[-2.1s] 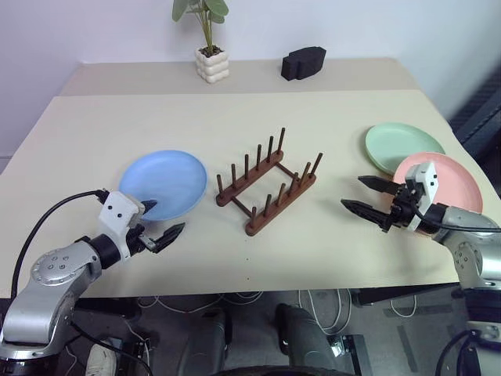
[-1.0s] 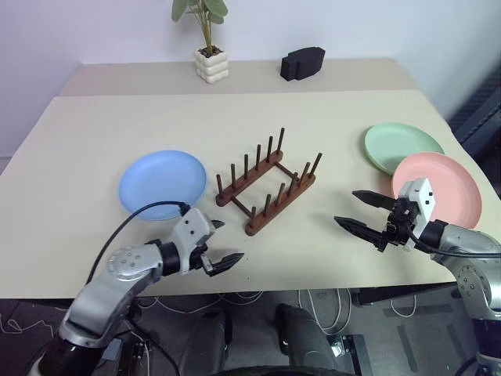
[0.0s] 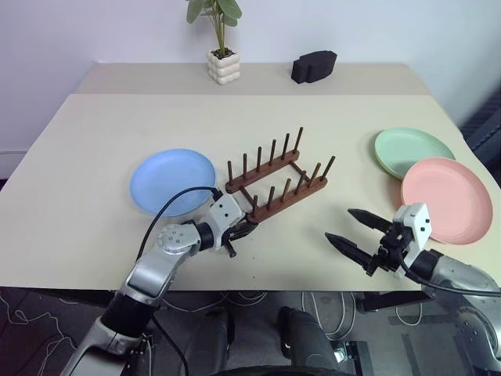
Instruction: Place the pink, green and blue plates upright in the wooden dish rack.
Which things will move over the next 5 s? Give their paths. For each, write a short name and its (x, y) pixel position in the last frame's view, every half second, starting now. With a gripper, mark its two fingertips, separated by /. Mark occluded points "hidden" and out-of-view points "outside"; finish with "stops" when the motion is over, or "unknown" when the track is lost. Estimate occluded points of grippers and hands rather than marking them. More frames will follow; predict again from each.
wooden dish rack: (278, 180) (306, 192) (306, 192) (306, 192) (306, 192) (304, 187) (302, 182) stops
left gripper: (250, 215)/(259, 222) (263, 213)/(267, 225) (261, 208)/(265, 225) (243, 210)/(247, 224) (262, 237)/(263, 240) (272, 221)/(274, 223) (268, 212)/(270, 214) (265, 212)/(266, 215) (276, 222)/(277, 224) (296, 235)/(297, 238) (294, 229)/(295, 233)
right gripper: (348, 210)/(325, 233) (339, 221)/(315, 242) (341, 221)/(317, 244) (340, 233)/(330, 242) (356, 243)/(355, 245) (351, 220)/(350, 222) (345, 209)/(344, 212) (345, 206)/(344, 208) (380, 210)/(365, 217) (434, 219)/(398, 234) (421, 219)/(402, 227)

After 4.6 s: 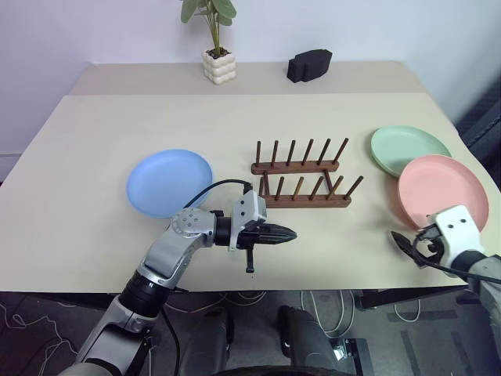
pink plate: (444, 198) (449, 204) (457, 151) (405, 94) (365, 97) (363, 119) (360, 132) (358, 153) (354, 151) (350, 150) (350, 150)
left gripper: (296, 233)/(297, 237) (294, 228)/(294, 232) (295, 226)/(296, 229) (296, 223)/(297, 226) (293, 220)/(294, 223) (290, 218)/(291, 221) stops
right gripper: (427, 216)/(391, 231) (419, 220)/(405, 226) (427, 176)/(418, 179) (401, 120)/(393, 123) (380, 108)/(374, 110) (381, 118)/(376, 118) (384, 122)/(378, 123) (417, 115)/(407, 118) (446, 145)/(427, 156) (417, 173)/(395, 189) (407, 171)/(400, 178)

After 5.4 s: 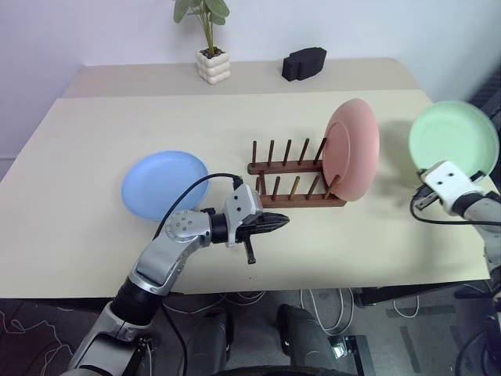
pink plate: (350, 150) (351, 150) (352, 150) (352, 150) (359, 151) (366, 152) (370, 153) (374, 153) stops
green plate: (454, 143) (457, 42) (373, 50) (327, 110) (321, 127) (319, 135) (317, 142) (314, 150) (313, 151) (311, 150) (315, 151)
blue plate: (166, 185) (166, 185) (166, 185) (166, 185) (166, 185) (166, 185) (166, 185) (166, 185) (164, 184) (160, 183) (177, 153)
left gripper: (289, 218)/(290, 221) (284, 217)/(285, 220) (276, 213)/(278, 216) (277, 213)/(278, 216) (277, 213)/(279, 215) (254, 198)/(261, 203) (215, 173)/(232, 185) (176, 149)/(203, 166) (136, 162)/(158, 170) (128, 190)/(131, 192) (135, 139)/(139, 142)
right gripper: (423, 169)/(418, 172) (446, 71)/(438, 74) (382, 65)/(375, 68) (344, 116)/(339, 117) (337, 127)/(332, 127) (326, 128)/(318, 138) (309, 126)/(297, 153) (292, 125)/(276, 169) (272, 139)/(258, 185) (265, 147)/(253, 191) (263, 139)/(250, 184)

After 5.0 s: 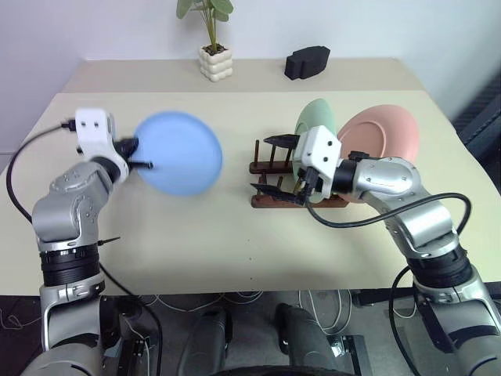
blue plate: (177, 153) (213, 88) (231, 95) (225, 96) (226, 96) (238, 89) (250, 82) (262, 104) (269, 124) (269, 140) (268, 151)
left gripper: (135, 139)/(139, 142) (163, 61)/(167, 63) (181, 63)/(186, 65) (159, 52)/(182, 57) (152, 63)/(188, 74) (169, 111)/(201, 129) (187, 160)/(213, 184) (199, 173)/(224, 201) (203, 174)/(227, 202) (204, 174)/(229, 201) (207, 174)/(231, 202)
right gripper: (263, 139)/(250, 184) (242, 124)/(233, 168) (233, 138)/(229, 158) (227, 151)/(228, 158) (228, 145)/(229, 150) (241, 123)/(239, 126) (253, 100)/(249, 102) (265, 105)/(261, 107) (273, 114)/(269, 115) (276, 114)/(269, 114) (299, 91)/(285, 95)

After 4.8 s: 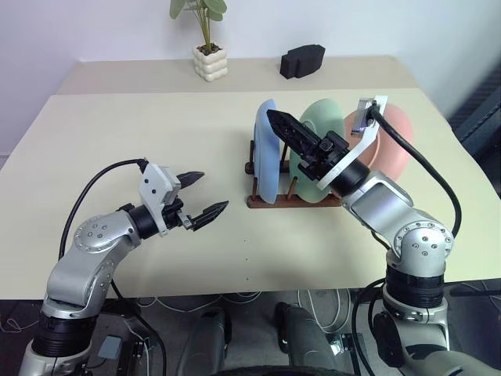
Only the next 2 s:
pink plate: (372, 153) (372, 153) (372, 153) (368, 152) (353, 150)
left gripper: (205, 173)/(229, 201) (210, 175)/(234, 204) (232, 192)/(251, 224) (240, 200)/(256, 233) (238, 200)/(255, 233)
right gripper: (278, 111)/(267, 111) (331, 62)/(313, 69) (441, 89)/(436, 93) (410, 143)/(408, 147) (394, 143)/(391, 147)

